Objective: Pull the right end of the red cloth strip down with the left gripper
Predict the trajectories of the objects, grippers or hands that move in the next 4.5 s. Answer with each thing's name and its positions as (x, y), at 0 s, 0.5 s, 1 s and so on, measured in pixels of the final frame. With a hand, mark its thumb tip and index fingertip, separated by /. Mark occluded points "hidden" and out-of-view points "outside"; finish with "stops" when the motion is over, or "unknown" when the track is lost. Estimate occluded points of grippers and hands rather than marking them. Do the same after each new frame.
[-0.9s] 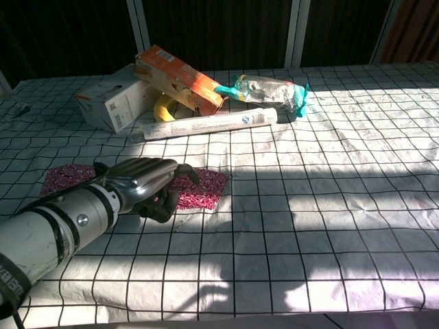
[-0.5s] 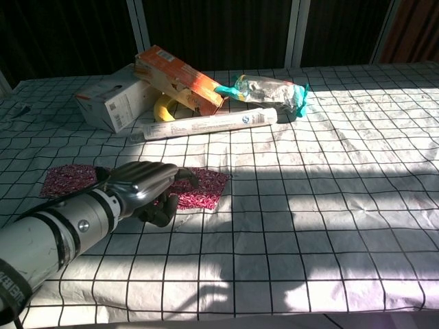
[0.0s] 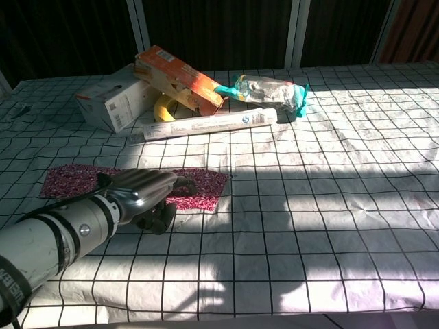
red patterned card: (205, 191) (202, 216) (197, 243) (195, 255) stops
red patterned card: (199, 188) (197, 192) (197, 198) (198, 200) (198, 200) (202, 204) (220, 216) (239, 232) (252, 243) (252, 243)
left robot hand: (171, 206)/(194, 193) (159, 236)/(189, 221) (146, 259)/(180, 246) (147, 236)/(188, 213) (160, 223)/(196, 193) (164, 229)/(197, 204) (180, 242)/(214, 214) (196, 258)/(233, 230) (211, 257)/(250, 228) (219, 237)/(259, 191)

